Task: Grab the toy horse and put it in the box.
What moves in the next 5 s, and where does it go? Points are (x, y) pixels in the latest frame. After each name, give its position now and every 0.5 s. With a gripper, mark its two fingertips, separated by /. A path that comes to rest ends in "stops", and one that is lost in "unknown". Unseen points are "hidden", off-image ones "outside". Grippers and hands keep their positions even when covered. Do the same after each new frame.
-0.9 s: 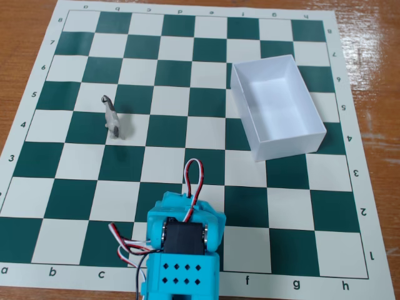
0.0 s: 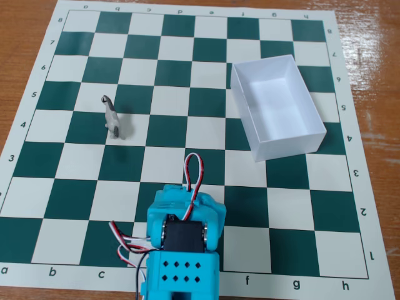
grey toy horse: (112, 118) (112, 118) (112, 118) (112, 118) (112, 118) (125, 114) (173, 96) (240, 73) hidden hidden (261, 122)
gripper: outside (192, 244)/(156, 241) (176, 189)/(137, 191) (162, 142)/(124, 145) (146, 127)/(111, 132) (145, 130)/(137, 131) (156, 108)/(150, 108) (233, 82)/(227, 81) (284, 113)/(279, 111) (283, 123)/(252, 109) (207, 211)/(171, 203)

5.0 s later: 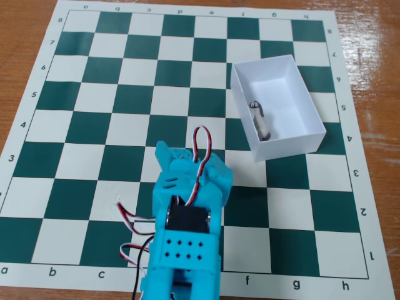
gripper: (207, 211)/(171, 203) outside outside stops

